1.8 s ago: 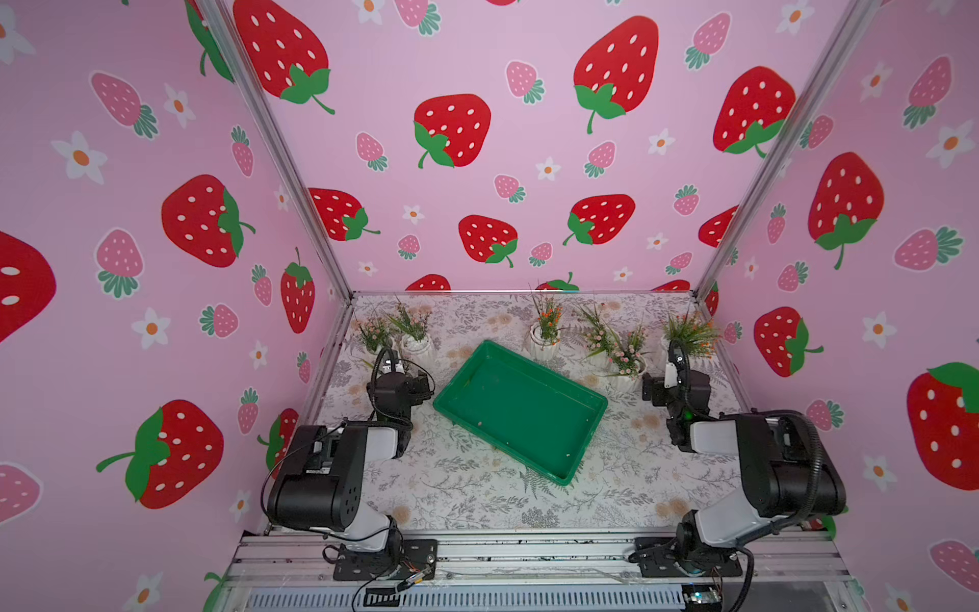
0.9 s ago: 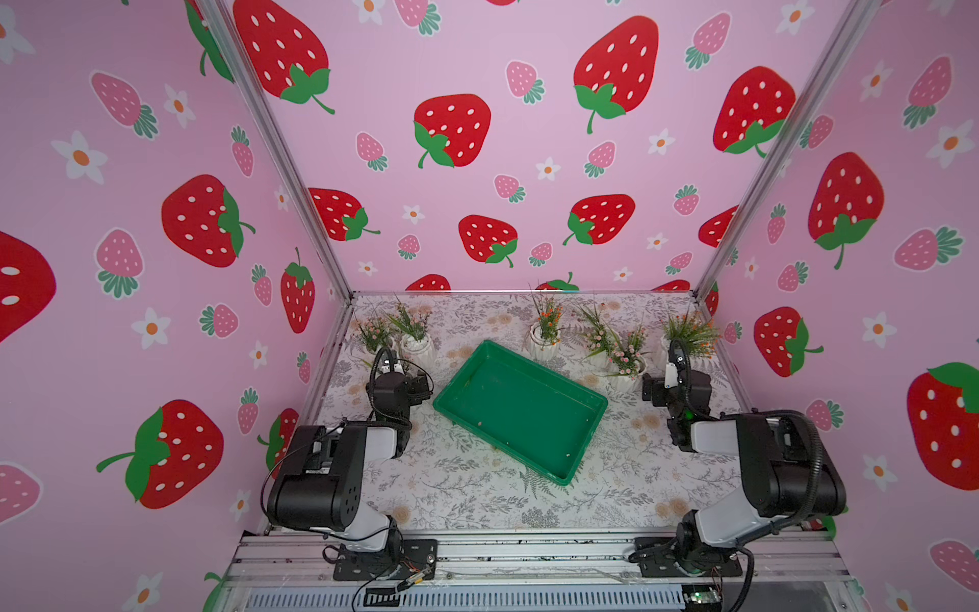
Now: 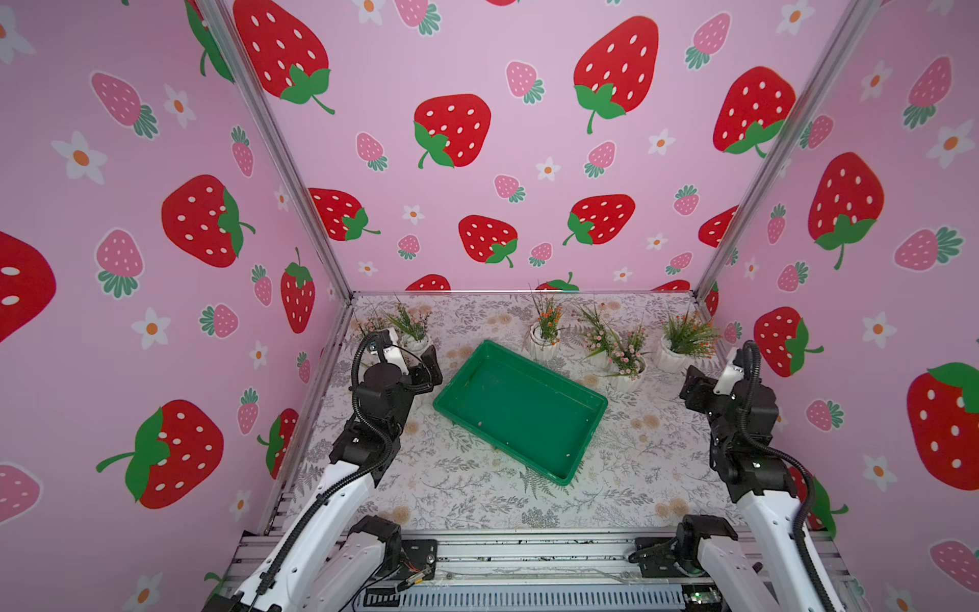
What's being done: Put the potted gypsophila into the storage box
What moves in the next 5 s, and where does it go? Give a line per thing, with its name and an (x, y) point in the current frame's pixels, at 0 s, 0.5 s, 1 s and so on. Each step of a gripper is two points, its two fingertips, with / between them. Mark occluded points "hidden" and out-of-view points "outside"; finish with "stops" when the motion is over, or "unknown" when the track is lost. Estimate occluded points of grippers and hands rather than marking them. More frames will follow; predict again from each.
white pot with pink gypsophila: (626, 356) (626, 356) (626, 356) (626, 356) (626, 356) (626, 358) (630, 362) (635, 368) (612, 369) (564, 366) (520, 361)
robot's left gripper: (398, 356)/(433, 348) (461, 379)/(486, 375) (494, 379)/(513, 380) (498, 379)/(516, 381) (498, 381)/(516, 383) (495, 382)/(514, 383) (494, 383)/(514, 384) (486, 380)/(506, 381) (482, 381)/(502, 381) (459, 397)/(481, 393) (438, 406)/(459, 398)
robot's right gripper: (690, 368)/(722, 378) (658, 376)/(680, 383) (650, 366)/(665, 371) (645, 362)/(655, 365) (641, 365)/(648, 367) (641, 364)/(645, 364) (645, 371)/(648, 371) (654, 371)/(657, 372) (633, 368)/(636, 369) (574, 354)/(577, 353) (531, 349)/(534, 348)

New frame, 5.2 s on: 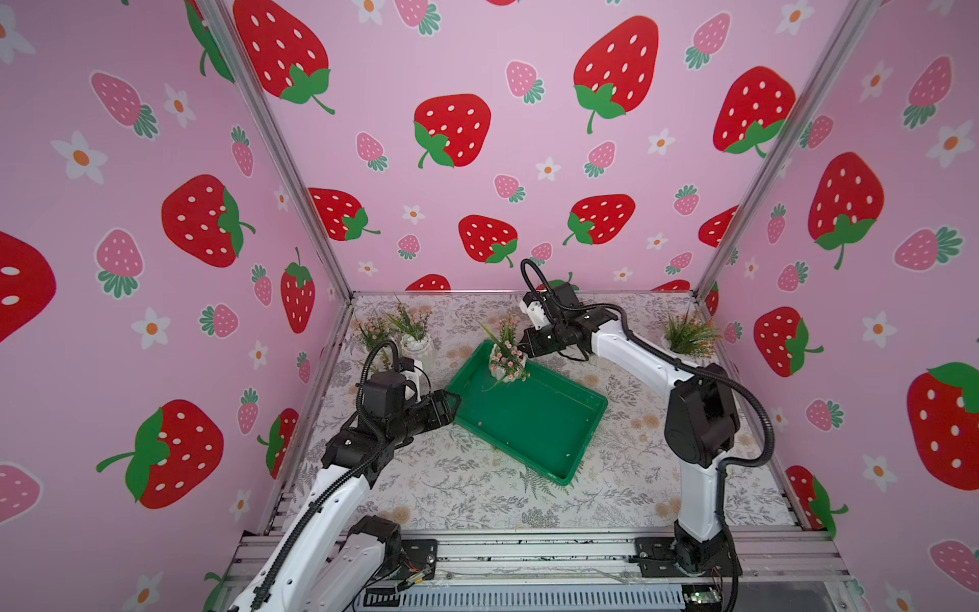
robot's left gripper: (438, 406)/(459, 398) (438, 406)/(459, 398) (438, 406)/(459, 399) (437, 406)/(459, 399) (447, 399)/(467, 393) (492, 400)/(511, 403) (526, 376)/(543, 379) (532, 364)/(551, 369) (531, 367)/(550, 375) (518, 369)/(539, 375) (516, 370)/(537, 376)
robot's right gripper: (518, 347)/(521, 347) (504, 351)/(507, 350) (502, 353)/(505, 353) (497, 350)/(505, 349) (522, 353)/(532, 351) (595, 369)/(609, 369) (654, 369)/(666, 374) (639, 350)/(649, 354) (634, 339)/(643, 343) (614, 332)/(623, 335) (617, 340)/(625, 342)

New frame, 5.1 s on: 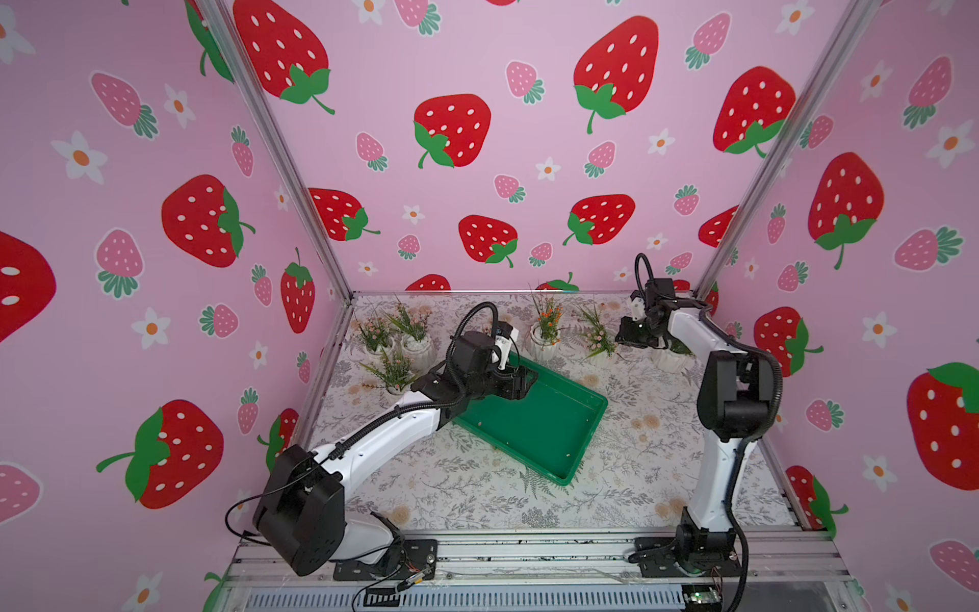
white pot with pale pink gypsophila: (601, 338) (603, 338) (604, 344) (609, 346) (606, 350) (577, 366) (547, 382) (526, 395) (510, 401) (496, 405) (486, 400)
robot's left gripper: (516, 370)/(537, 376) (516, 370)/(537, 376) (515, 369)/(536, 375) (512, 366)/(533, 372) (497, 366)/(519, 371) (475, 374)/(497, 376) (448, 395)/(469, 392) (438, 403)/(458, 398) (424, 401)/(445, 396) stops
robot's right gripper: (617, 340)/(624, 341) (618, 340)/(621, 340) (621, 346)/(624, 346) (629, 342)/(632, 342) (631, 340)/(634, 341) (593, 350)/(596, 350) (556, 374)/(559, 374) (534, 382)/(537, 381) (518, 390)/(520, 389) (505, 390)/(507, 388) (496, 388)/(499, 387)

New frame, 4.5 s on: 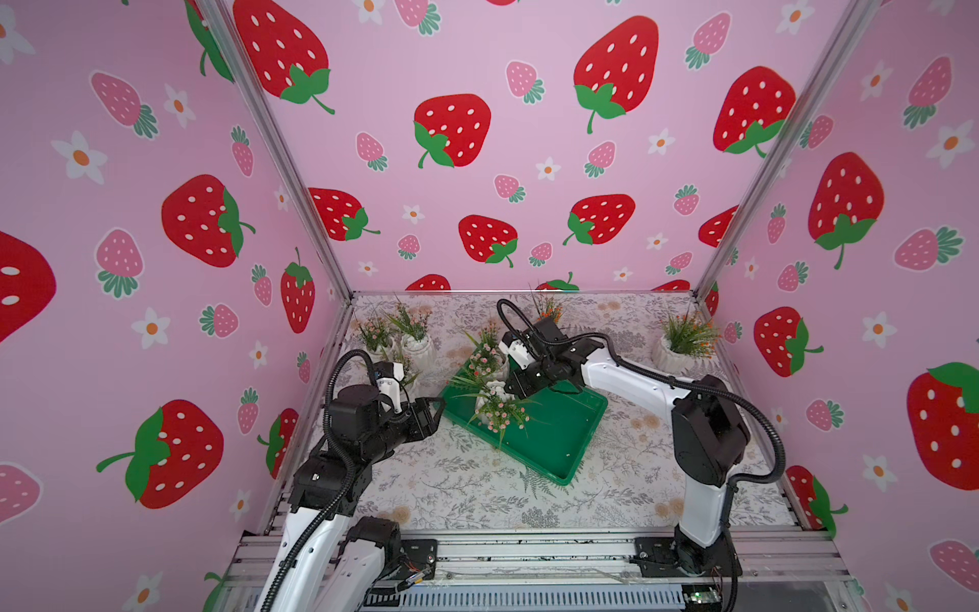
white pot with pale pink gypsophila: (496, 405) (486, 400) (477, 395) stops
robot's left gripper: (424, 406)/(444, 401) (427, 405)/(446, 401) (427, 402)/(446, 397) (426, 400)/(445, 395) (419, 403)/(437, 395) (395, 420)/(411, 406) (384, 421)/(394, 407) (384, 412)/(393, 400) (387, 404)/(393, 397) (382, 393)/(389, 384) (387, 395)/(393, 387)
robot's right gripper: (505, 390)/(507, 388) (496, 388)/(499, 387) (490, 381)/(492, 381) (481, 379)/(489, 377) (506, 390)/(514, 388) (548, 380)/(557, 378) stops

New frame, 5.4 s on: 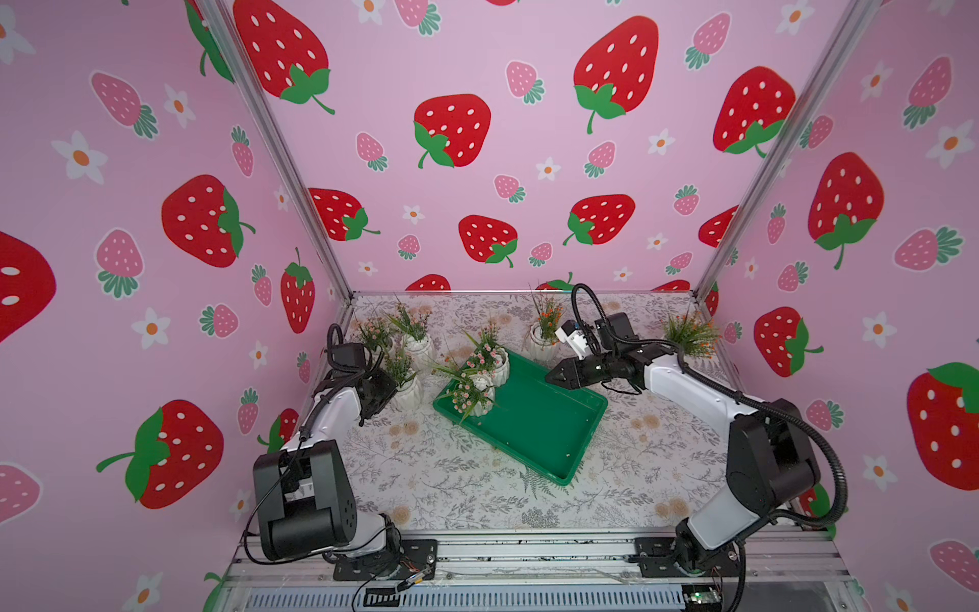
white pot with leafy gypsophila: (401, 381) (402, 381) (408, 378) (413, 375) (422, 370) (451, 358) (489, 359) (530, 365) (544, 371) (536, 380) (531, 377)
robot's left gripper: (387, 396)/(393, 390) (388, 394)/(393, 388) (388, 393)/(391, 389) (398, 395)/(401, 393) (398, 380)/(402, 378) (426, 355)/(431, 354) (468, 349)/(472, 349) (512, 354)/(516, 355) (529, 358)/(533, 360) (524, 368)/(527, 370) (520, 362)/(523, 364)
robot's right gripper: (546, 379)/(553, 377) (547, 379)/(554, 377) (550, 378)/(556, 377) (554, 377)/(561, 376) (565, 377)/(572, 375) (574, 377)/(582, 377) (589, 378)/(596, 378) (606, 383)/(613, 385) (613, 387)/(620, 390) stops

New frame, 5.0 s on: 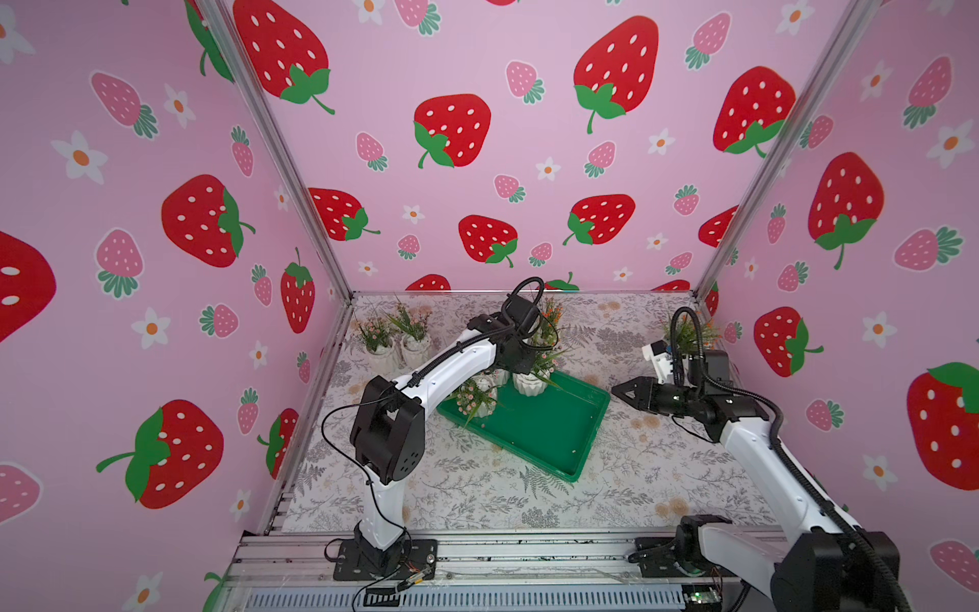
robot's right gripper: (613, 390)/(619, 393) (611, 390)/(617, 393) (610, 389)/(617, 392) (610, 389)/(616, 392) (610, 389)/(617, 392) (615, 391)/(623, 394) (641, 377)/(652, 380) (666, 368)/(681, 370) (665, 365)/(680, 367) (675, 352)/(689, 353) (668, 351)/(682, 351)

